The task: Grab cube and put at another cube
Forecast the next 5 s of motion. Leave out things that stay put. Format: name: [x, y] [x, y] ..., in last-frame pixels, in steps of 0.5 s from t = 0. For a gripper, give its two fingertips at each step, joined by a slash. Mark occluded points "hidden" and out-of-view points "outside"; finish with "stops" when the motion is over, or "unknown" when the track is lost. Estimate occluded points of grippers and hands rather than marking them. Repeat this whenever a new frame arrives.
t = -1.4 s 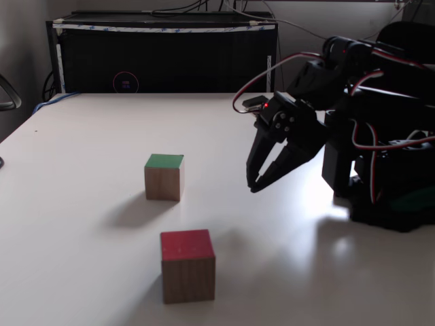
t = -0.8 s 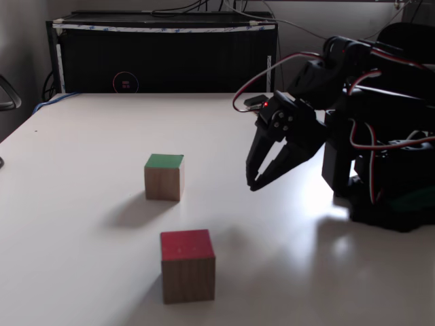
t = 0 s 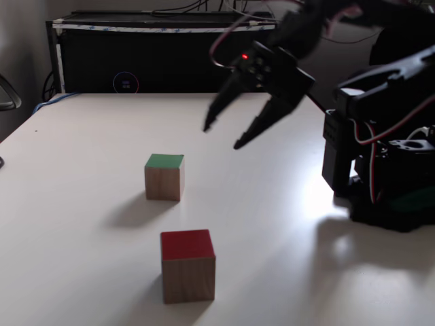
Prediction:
green-topped wooden cube: [164, 177] [164, 177] [164, 177] [164, 177] [166, 176] [167, 175] [184, 151] [214, 149] [216, 171] [199, 204] [192, 219]
gripper: [233, 150]/[208, 137] [211, 145]/[169, 134] [194, 149]/[150, 143] [192, 165]/[147, 161] [188, 180]/[143, 178] [181, 178]/[151, 175] [200, 158]/[166, 154] [239, 149]/[200, 147] [246, 177]/[203, 179] [227, 209]/[181, 212] [211, 220]/[163, 223]

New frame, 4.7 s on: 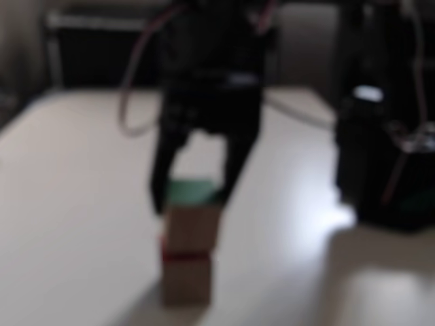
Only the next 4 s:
green-topped wooden cube: [192, 217] [192, 221] [191, 226] stops
gripper: [216, 216]/[169, 218] [216, 224]/[168, 227] [216, 227]/[165, 231] [217, 215]/[143, 221] [229, 160]/[147, 155] [214, 69]/[204, 59] [230, 105]/[230, 104] [240, 158]/[240, 158] [251, 186]/[251, 186]

